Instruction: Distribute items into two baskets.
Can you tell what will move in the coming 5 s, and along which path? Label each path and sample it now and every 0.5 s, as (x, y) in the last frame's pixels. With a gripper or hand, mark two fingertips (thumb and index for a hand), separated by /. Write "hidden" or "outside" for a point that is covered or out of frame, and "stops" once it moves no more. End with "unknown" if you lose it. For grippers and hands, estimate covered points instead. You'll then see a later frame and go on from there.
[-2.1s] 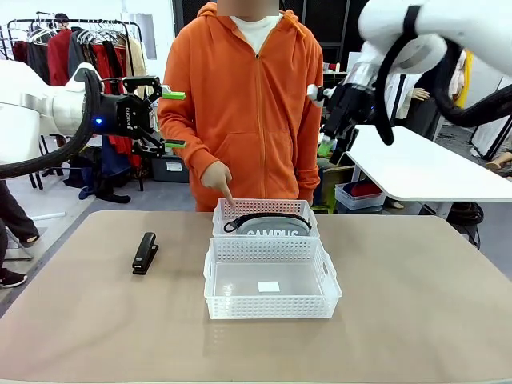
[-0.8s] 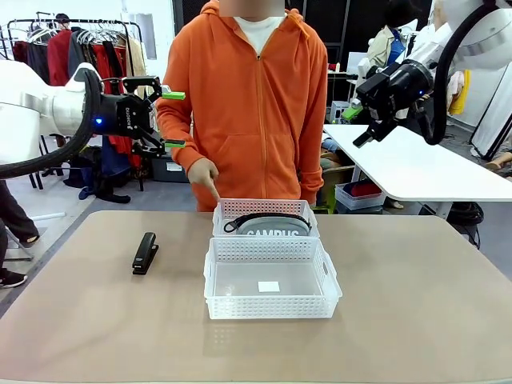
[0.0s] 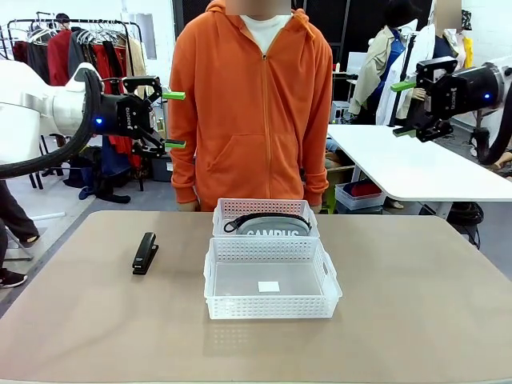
hand on the left: (198, 214)/(192, 222) (200, 215)/(194, 223) (200, 214)/(194, 222) (201, 212)/(196, 220) (193, 207)/(183, 220) (182, 201)/(168, 221) (171, 195)/(152, 221) (175, 194)/(156, 218) (178, 192)/(159, 215) stops
robot's left gripper: (184, 99)/(185, 142) (184, 99)/(185, 142) (184, 99)/(185, 142) (184, 99)/(185, 142) (184, 99)/(185, 142) (184, 99)/(185, 142) (184, 99)/(185, 142) (184, 99)/(185, 142) (186, 128)/(174, 163) (179, 154)/(154, 174) (179, 154)/(154, 174)

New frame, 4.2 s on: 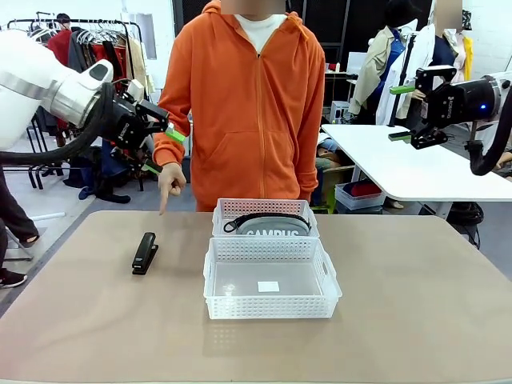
hand on the left: (179, 191)/(161, 214) (180, 190)/(162, 214) (182, 189)/(163, 213) (183, 188)/(165, 212) (186, 187)/(168, 211) (188, 187)/(171, 210) (189, 187)/(173, 210) stops
robot's left gripper: (183, 141)/(164, 168) (179, 156)/(154, 176) (177, 157)/(151, 175) (159, 174)/(127, 173) (168, 192)/(137, 188) (163, 216)/(130, 214) (161, 227)/(128, 226) (162, 228)/(129, 226) (158, 241)/(126, 236) (157, 249)/(128, 246) (151, 249)/(138, 248)

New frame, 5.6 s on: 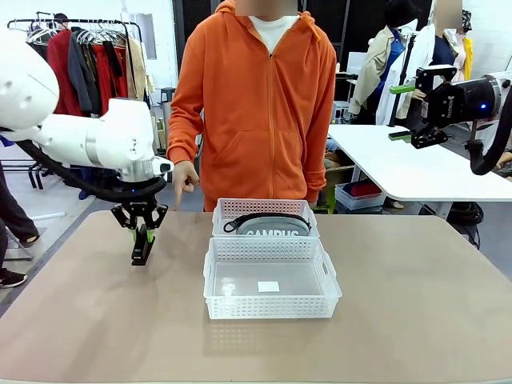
black stapler: (143, 245) (126, 200) (120, 162) (119, 136) (121, 134) (121, 134) (121, 134) (127, 132) (141, 126) (155, 120) (182, 123)
hand on the left: (192, 188)/(176, 210) (191, 188)/(174, 210) (206, 183)/(202, 190) (204, 211)/(198, 217) (216, 188)/(211, 199) (232, 178)/(229, 199) (236, 201)/(234, 230) (236, 203)/(234, 233) (237, 201)/(235, 231) stops
robot's left gripper: (148, 238)/(137, 237) (132, 196)/(120, 196) (128, 154)/(116, 153) (129, 127)/(116, 127) (129, 129)/(116, 128) (129, 129)/(116, 128) (129, 129)/(116, 128) (128, 129)/(116, 128) (139, 122)/(131, 118) (155, 112)/(153, 107) (185, 120)/(183, 114)

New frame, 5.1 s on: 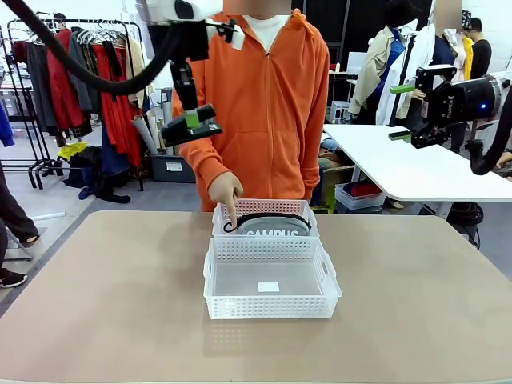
black stapler: (191, 126) (223, 152) (243, 177) (245, 177) (254, 187) (270, 210) (273, 237) (269, 273) (266, 285) stops
robot's left gripper: (193, 124)/(191, 118) (237, 153)/(232, 147) (248, 173)/(244, 167) (249, 170)/(245, 163) (258, 184)/(255, 177) (276, 208)/(275, 200) (281, 235)/(280, 227) (274, 270)/(273, 262) (271, 284)/(270, 276) (271, 284)/(269, 274) (270, 283)/(267, 263)

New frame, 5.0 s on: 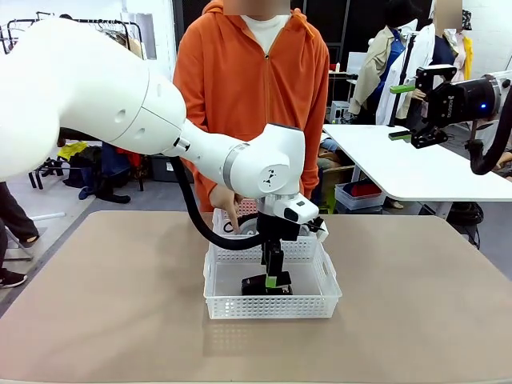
hand on the left: (239, 203)/(238, 234) (238, 201)/(236, 231) (237, 199)/(235, 229) (236, 195)/(233, 225) (230, 178)/(228, 201) (207, 192)/(203, 201) (206, 209)/(200, 216) (212, 213)/(206, 221) (215, 214)/(210, 222) (217, 214)/(211, 222) (215, 210)/(210, 217)
hand on the right: outside outside outside outside outside (302, 211)/(306, 218) (305, 212)/(309, 220) (309, 212)/(312, 219) (312, 211)/(315, 217) stops
robot's left gripper: (270, 283)/(267, 263) (273, 278)/(268, 256) (275, 276)/(270, 254) (277, 277)/(272, 256) (285, 250)/(273, 239) (283, 215)/(263, 219) (285, 212)/(265, 218) (282, 195)/(262, 210) (240, 139)/(228, 174) (193, 110)/(192, 149) (173, 92)/(176, 132)

